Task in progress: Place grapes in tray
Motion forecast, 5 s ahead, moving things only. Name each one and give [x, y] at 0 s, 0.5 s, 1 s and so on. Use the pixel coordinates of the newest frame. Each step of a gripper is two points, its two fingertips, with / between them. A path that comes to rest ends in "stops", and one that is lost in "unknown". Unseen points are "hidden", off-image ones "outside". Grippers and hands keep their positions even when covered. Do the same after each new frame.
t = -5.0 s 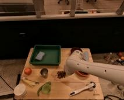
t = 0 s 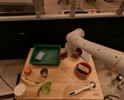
bunch of dark red grapes: [64, 55] [63, 55] [62, 55] [61, 55] [60, 55] [59, 54] [58, 54] [57, 54] [56, 54] [55, 54] [54, 53]
robot's right gripper: [67, 55]/[67, 55] [66, 54]/[65, 53] [64, 53]/[63, 52] [62, 52]/[62, 52] [60, 52]/[59, 51] [57, 51]/[56, 51] [56, 52]/[55, 51] [55, 52]/[54, 52] [55, 52]/[54, 52] [56, 53]/[55, 53] [56, 54]/[55, 53]

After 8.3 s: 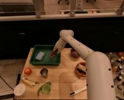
robot's right gripper: [57, 54]/[54, 52] [59, 56]/[51, 50] [60, 56]/[50, 50] [60, 57]/[51, 50] stops

